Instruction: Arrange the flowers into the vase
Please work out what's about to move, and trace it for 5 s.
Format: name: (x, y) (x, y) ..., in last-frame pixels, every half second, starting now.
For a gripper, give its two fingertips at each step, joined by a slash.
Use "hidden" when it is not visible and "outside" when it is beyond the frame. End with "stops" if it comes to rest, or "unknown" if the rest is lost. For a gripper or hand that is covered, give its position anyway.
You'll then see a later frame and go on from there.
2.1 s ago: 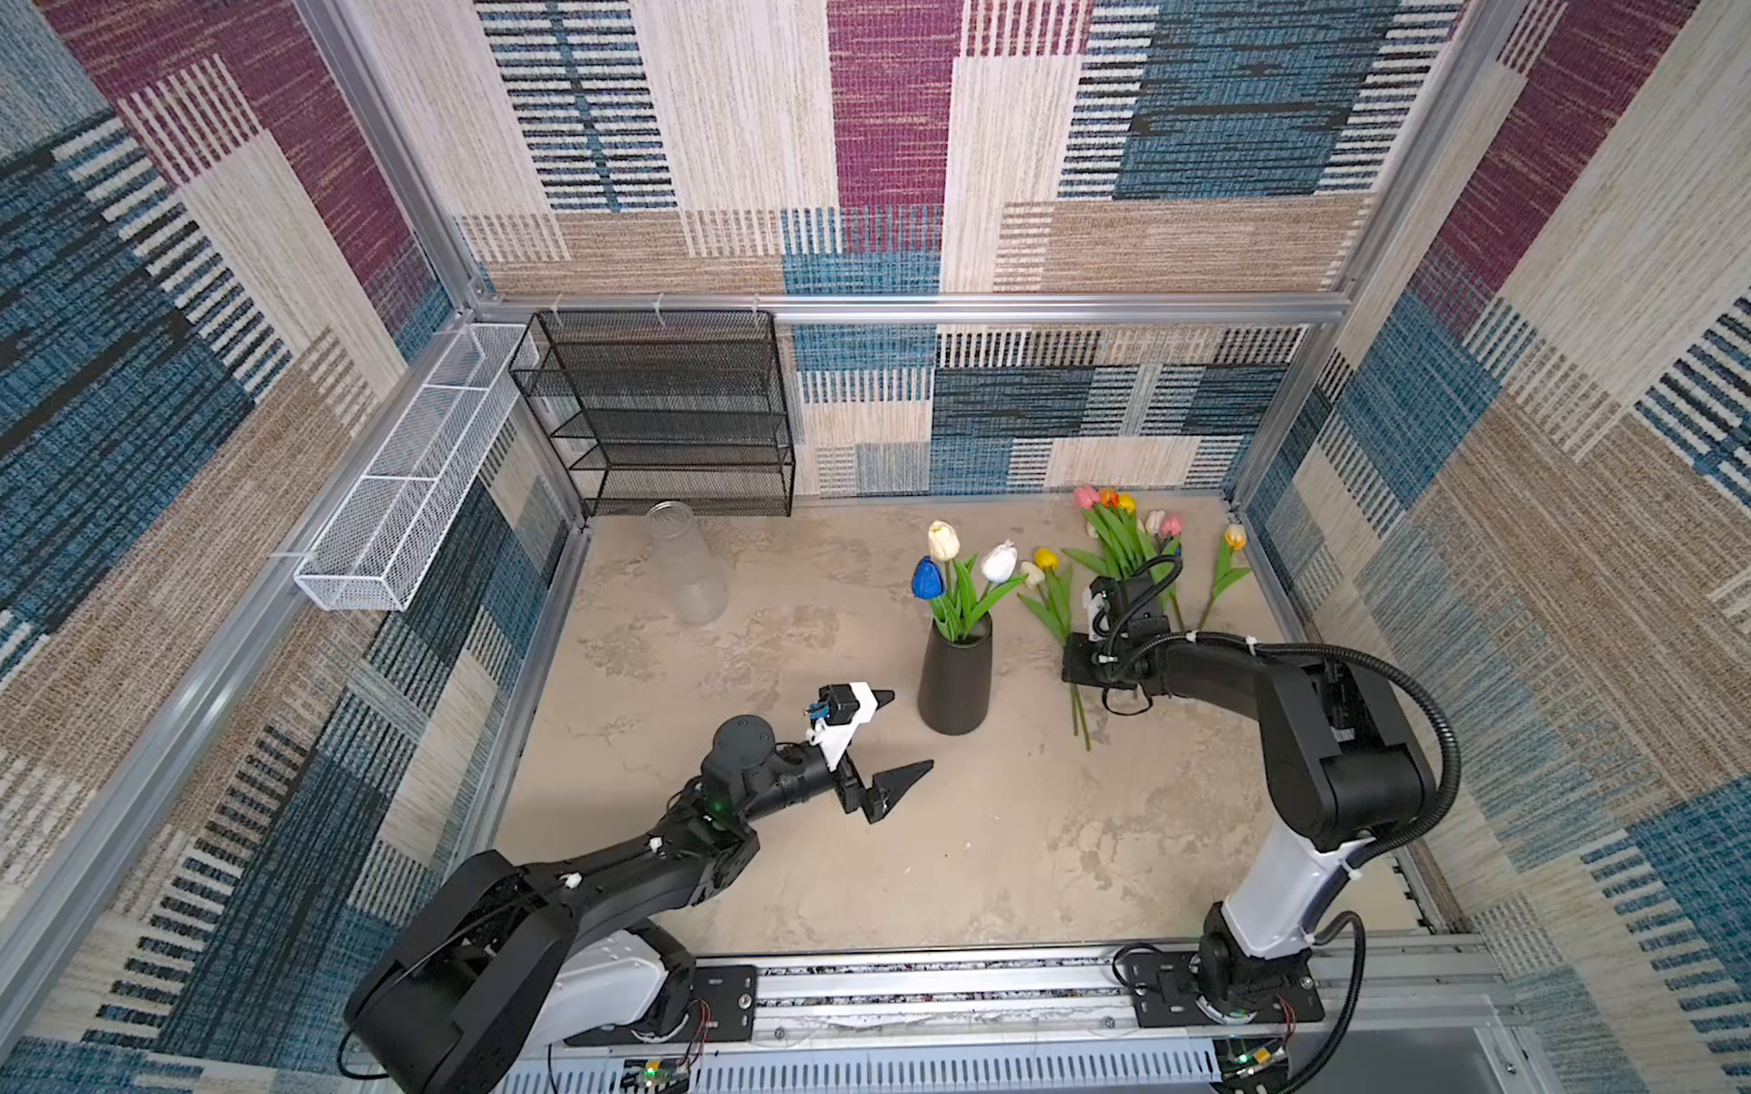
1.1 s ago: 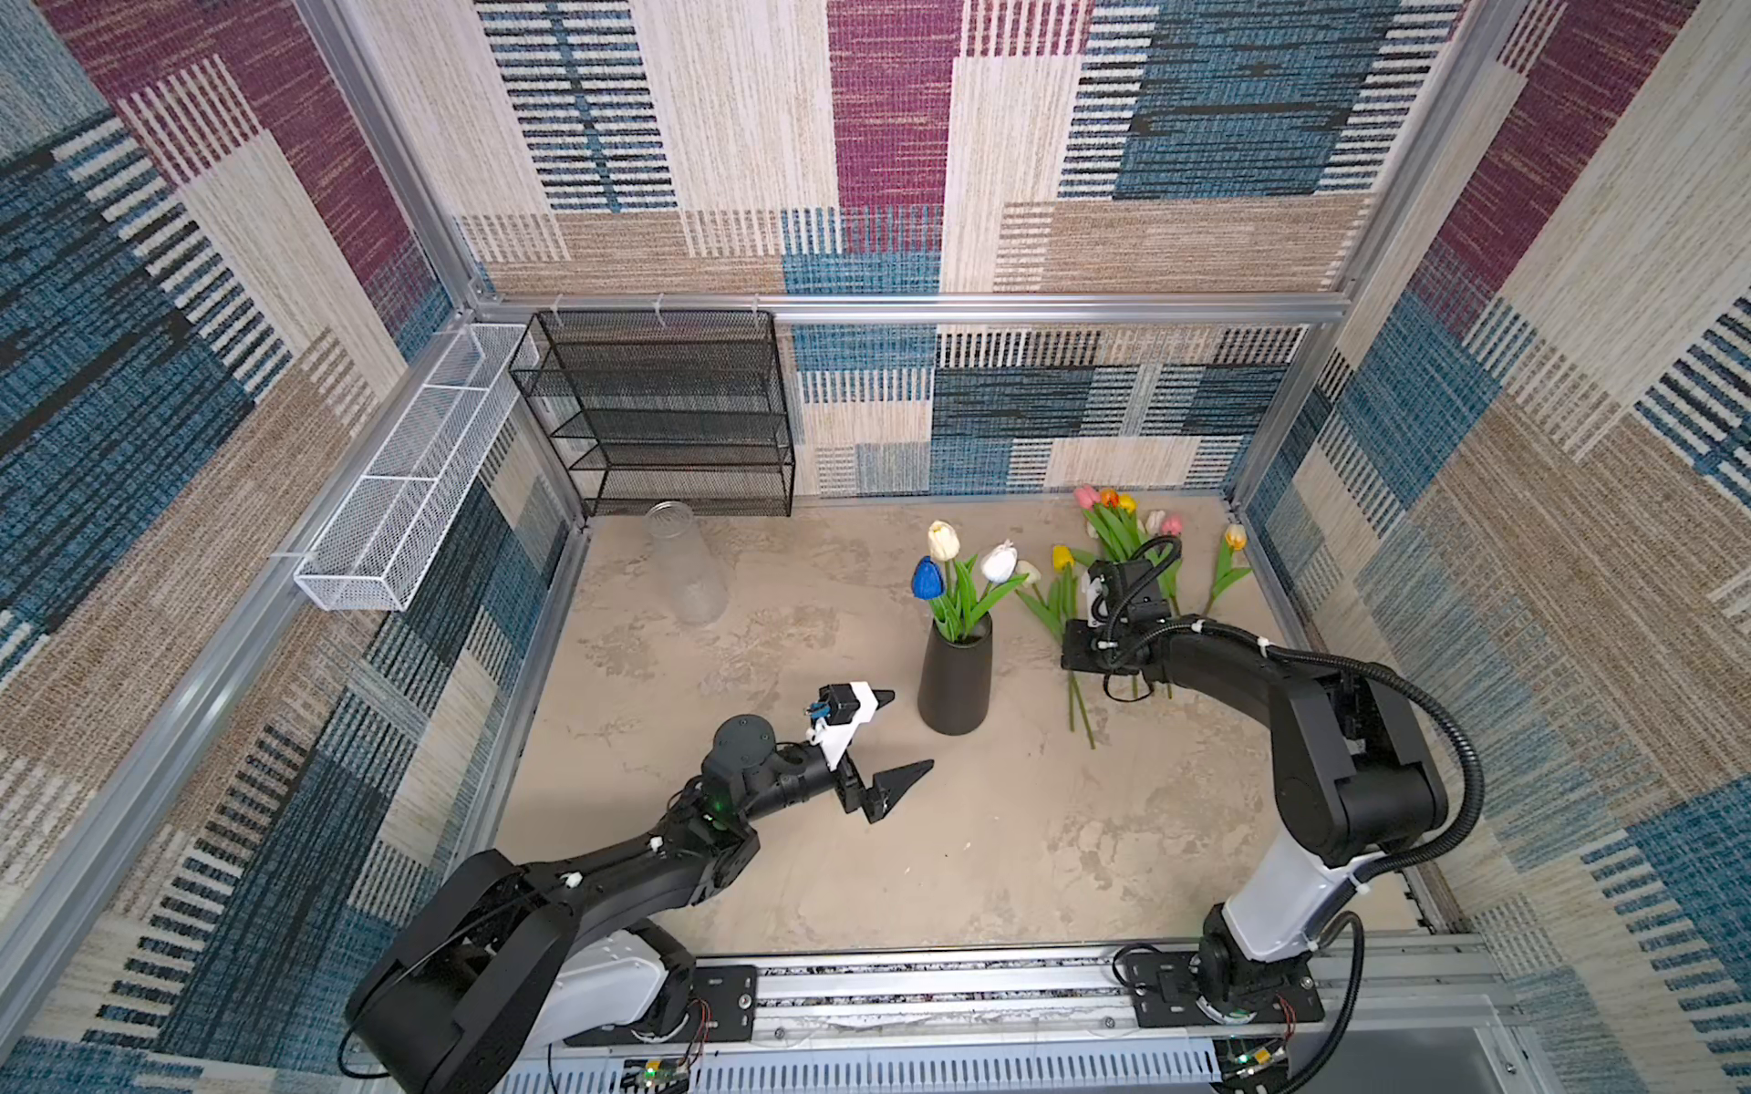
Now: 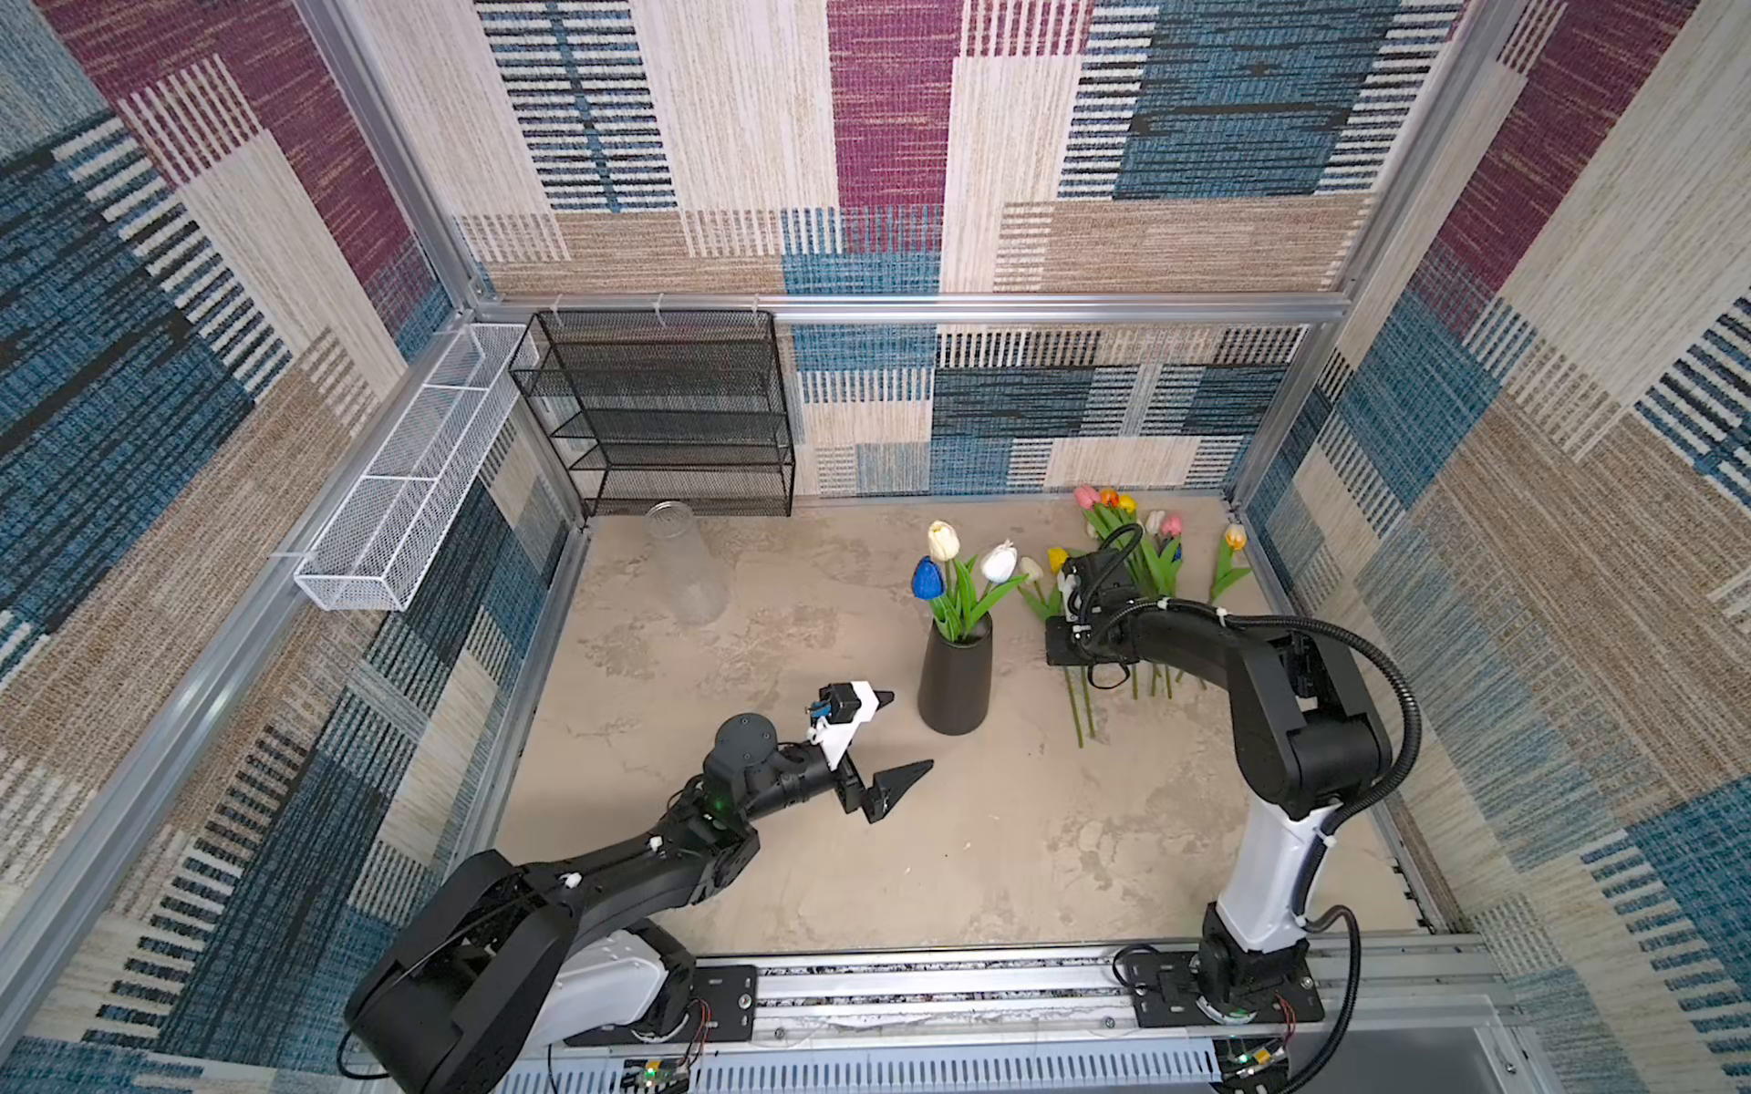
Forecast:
ivory tulip: (1051, 632) (1037, 533) (1054, 474) (1013, 493) (979, 522) (966, 570) (957, 635) stops
yellow tulip: (1070, 626) (1070, 626) (1070, 626) (1070, 626) (1070, 626) (1070, 626) (1070, 626) (1070, 626) (1067, 622) (1054, 601) (1041, 580)
robot's right gripper: (1057, 648)/(1058, 648) (1041, 561)/(1043, 561) (1052, 525)/(1053, 524) (1003, 520)/(1004, 519) (975, 537)/(976, 536) (977, 583)/(978, 581) (987, 583)/(1008, 561) (1065, 515)/(1096, 512) (1059, 644)/(1084, 645) (1072, 639)/(1078, 639) (1048, 614)/(1049, 614)

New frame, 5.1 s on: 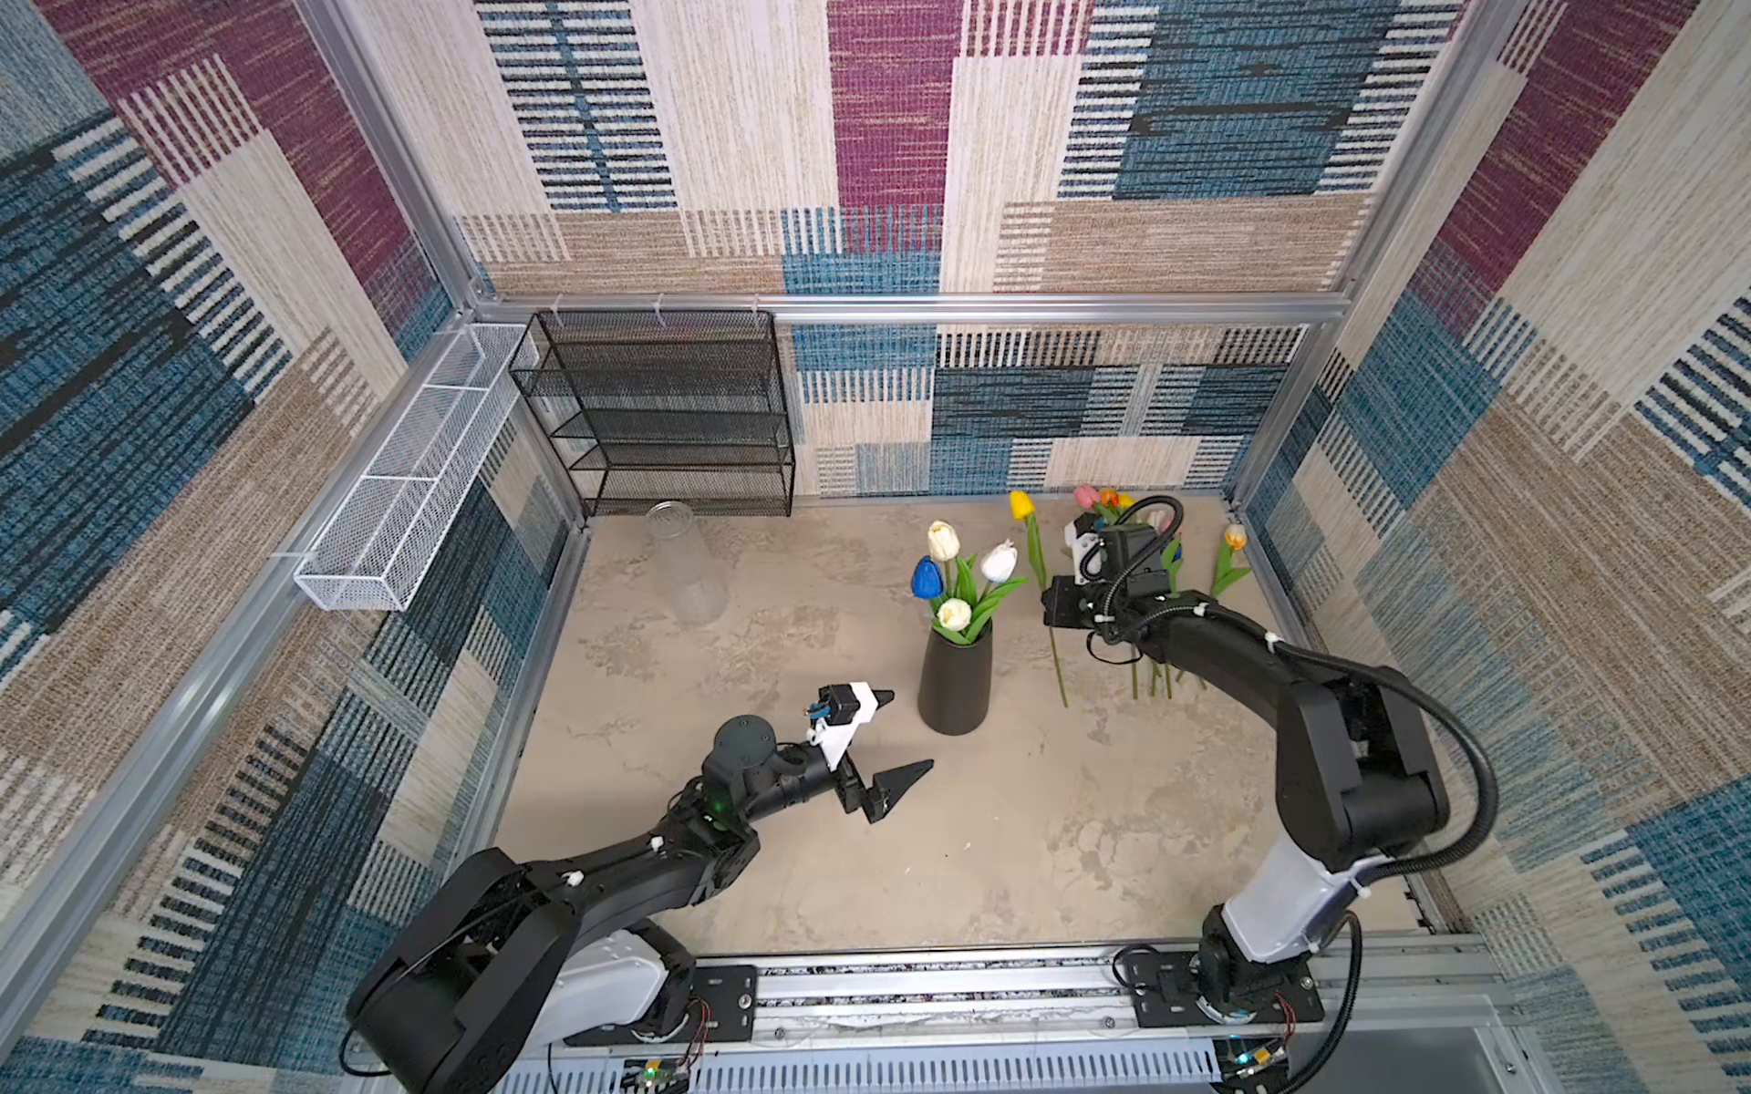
yellow tulip: (1040, 577) (1042, 492) (1040, 484) (1010, 493) (996, 522) (987, 564) (978, 612) stops
robot's right gripper: (1043, 597)/(1044, 598) (1037, 534)/(1038, 533) (1026, 518)/(1027, 517) (1002, 518)/(1002, 517) (1000, 546)/(1000, 545) (989, 569)/(1005, 550) (1024, 529)/(1057, 499) (1211, 531)/(1234, 542) (1204, 605)/(1230, 617) (1213, 610)/(1214, 610) (1209, 587)/(1210, 587)

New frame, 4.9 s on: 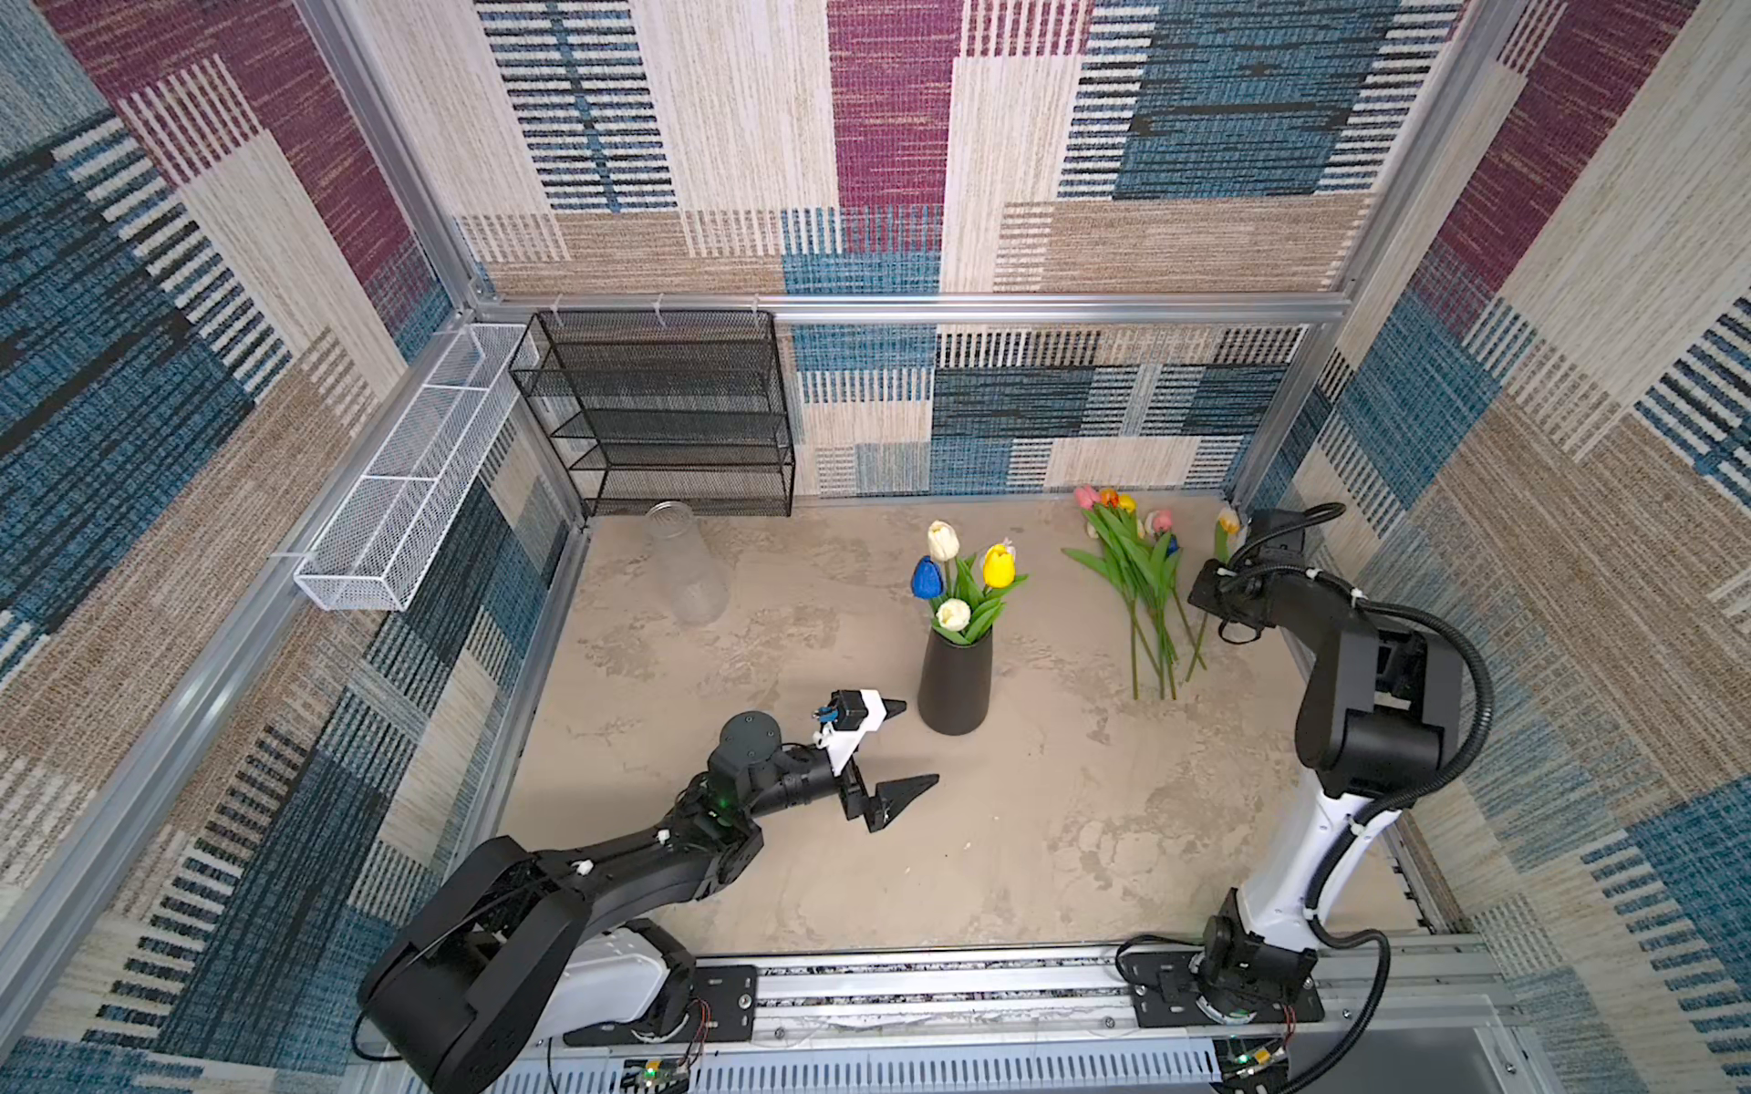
pale yellow tulip: (1212, 580) (1174, 490) (1095, 473) (1039, 479) (1024, 469) (1018, 465) (1015, 480) (1003, 505) (999, 542) (1003, 572) (994, 573)
robot's right gripper: (1209, 596)/(1210, 597) (1176, 503)/(1177, 503) (1076, 536)/(1077, 535) (1018, 538)/(1018, 537) (1009, 526)/(1010, 526) (1000, 513)/(1001, 512) (1006, 533)/(1007, 531) (996, 547)/(997, 546) (995, 571)/(1000, 563) (994, 558)/(1002, 547) (984, 572)/(991, 564)

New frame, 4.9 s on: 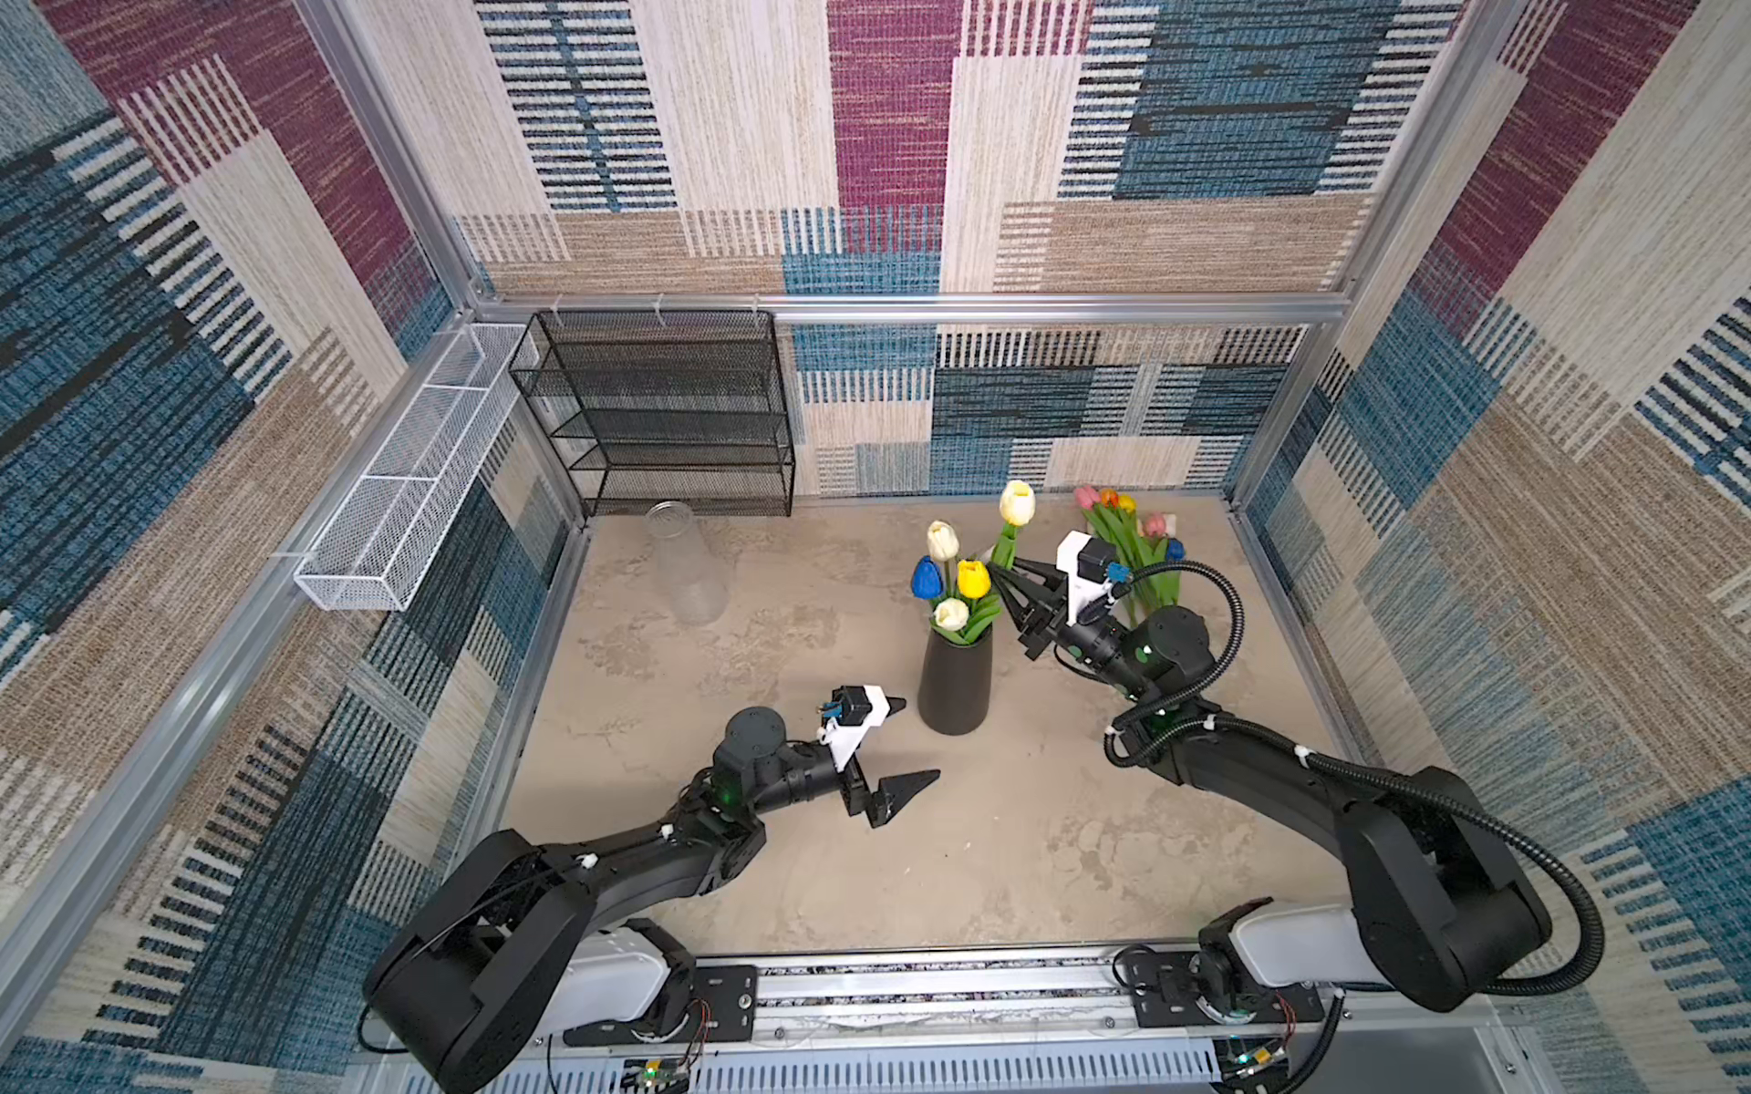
ivory tulip: (955, 640) (951, 638) (949, 637) (949, 636) (949, 635) (947, 611) (942, 551) (936, 493) (926, 453) stops
yellow tulip: (966, 618) (967, 616) (968, 615) (968, 615) (968, 615) (966, 592) (958, 534) (949, 478) (936, 439) stops
pale yellow tulip: (996, 566) (989, 600) (985, 621) (985, 621) (985, 621) (981, 596) (973, 534) (963, 475) (949, 436) (937, 427) (937, 427)
dark vase: (955, 676) (955, 676) (955, 676) (955, 676) (955, 676) (952, 652) (946, 592) (938, 536) (923, 500) stops
robot's left gripper: (905, 705)/(937, 774) (905, 705)/(938, 773) (905, 705)/(937, 773) (900, 705)/(934, 773) (913, 643)/(963, 695) (954, 610)/(997, 650) (956, 591)/(998, 631) (928, 457)/(968, 488) (917, 442)/(956, 467) (906, 435)/(953, 464) (882, 450)/(932, 486)
robot's right gripper: (988, 566)/(995, 558) (981, 604)/(995, 586) (1003, 633)/(1038, 599) (972, 666)/(1013, 616) (1013, 678)/(1065, 628) (1031, 678)/(1089, 632) (1044, 678)/(1104, 633) (1055, 676)/(1118, 634) stops

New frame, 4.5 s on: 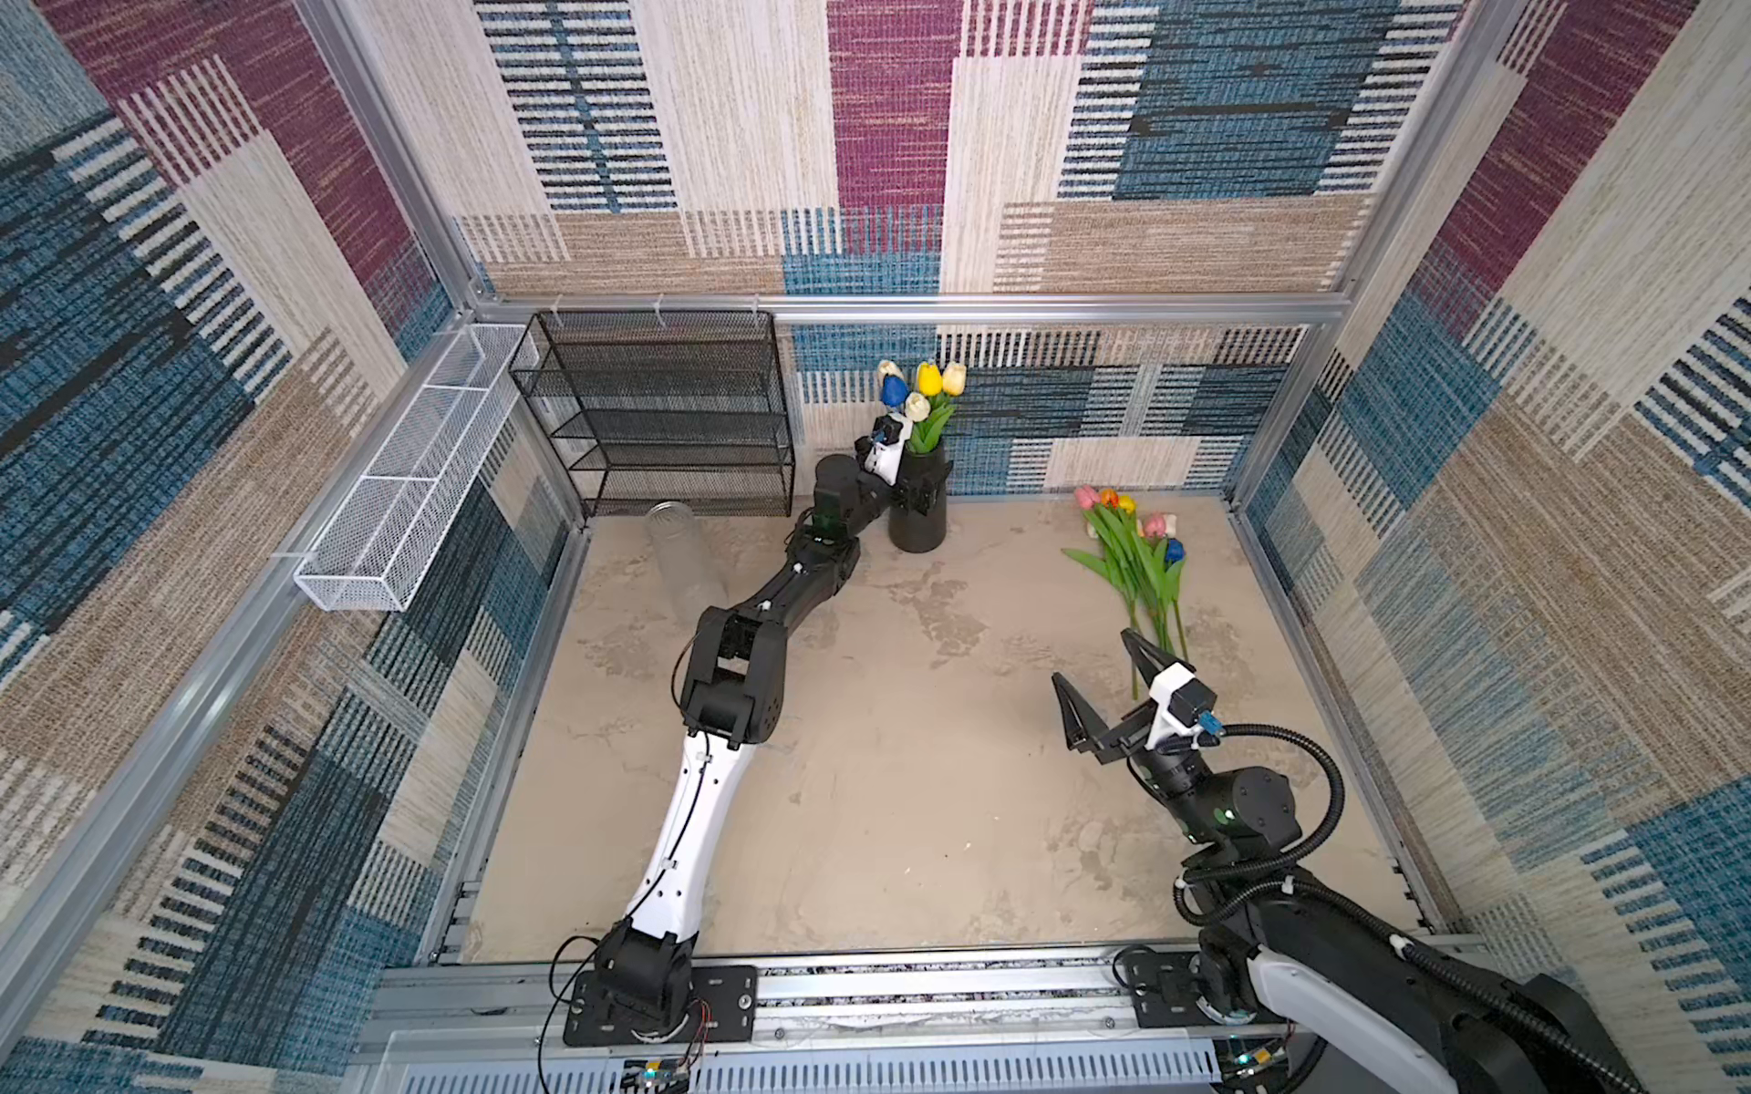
clear glass vase: (687, 561) (687, 561) (687, 561) (687, 561) (687, 561) (687, 558) (752, 603) (827, 655) (900, 702) (933, 687) (930, 689)
robot's left gripper: (905, 433)/(953, 462) (880, 455)/(931, 491) (672, 565)/(752, 566) (638, 584)/(710, 578) (637, 529)/(703, 526) (657, 525)/(704, 524) (693, 537)/(740, 540) (849, 592)/(892, 621) (904, 647)/(939, 686) (941, 637)/(973, 678) (933, 632)/(974, 686)
robot's right gripper: (1056, 675)/(1122, 633) (1055, 675)/(1120, 634) (1039, 672)/(1101, 632) (1042, 672)/(1104, 631) (1044, 672)/(1107, 631) (1047, 669)/(1111, 628) (1043, 620)/(1108, 591) (1059, 541)/(1123, 535) (1096, 510)/(1146, 513) (1125, 500)/(1154, 504) (1123, 550)/(1153, 555)

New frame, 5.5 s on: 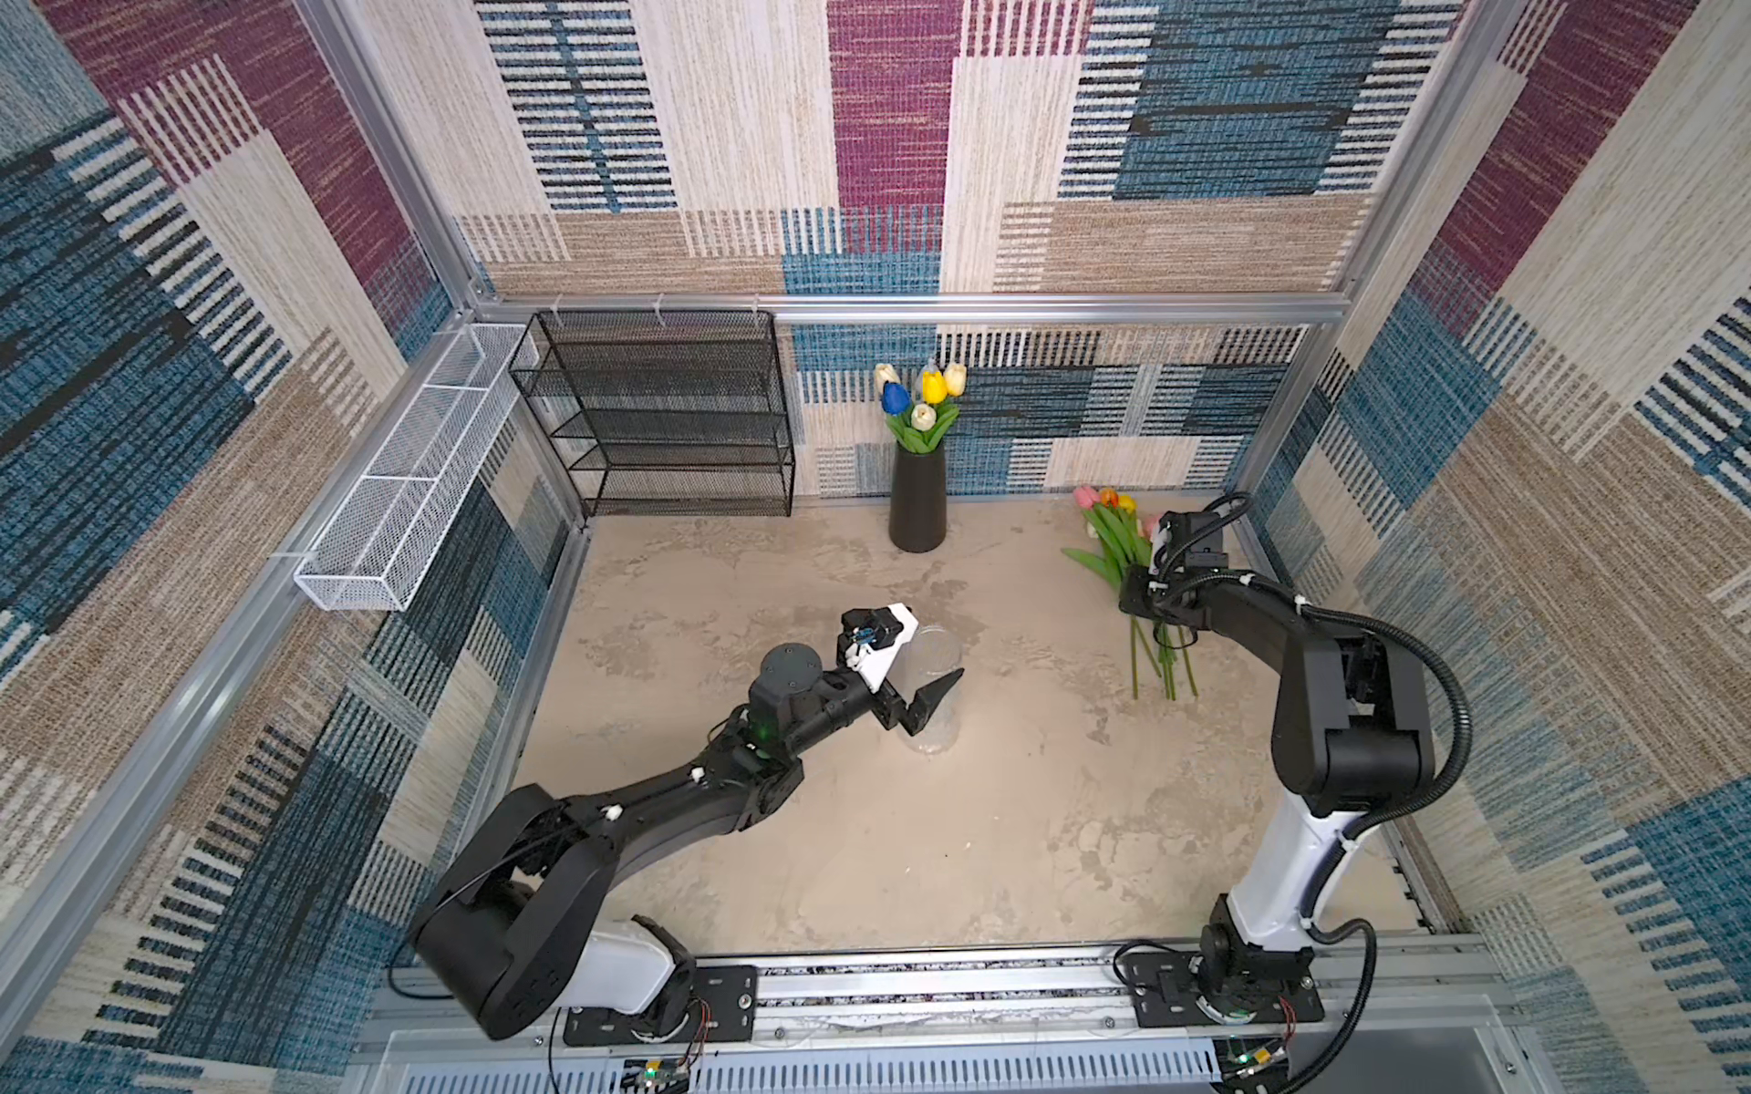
white tulip: (1165, 593) (1165, 593) (1165, 593) (1168, 593) (1188, 596) (1217, 566) (1162, 469) (1039, 464) (953, 466) (930, 517) (914, 558)
robot's left gripper: (910, 612)/(961, 671) (879, 689)/(930, 752) (905, 706)/(950, 773) (904, 706)/(948, 773) (906, 707)/(950, 773) (907, 705)/(952, 771) (907, 705)/(951, 771) (890, 702)/(939, 766) stops
robot's right gripper: (1123, 593)/(1145, 598) (1180, 589)/(1202, 597) (1181, 609)/(1203, 614) (1178, 622)/(1193, 626) (1188, 617)/(1189, 617) (1217, 593)/(1218, 594) (1177, 517)/(1177, 517) (1025, 540)/(1026, 539) (946, 545)/(946, 544) (936, 592)/(936, 591) (931, 620)/(932, 618)

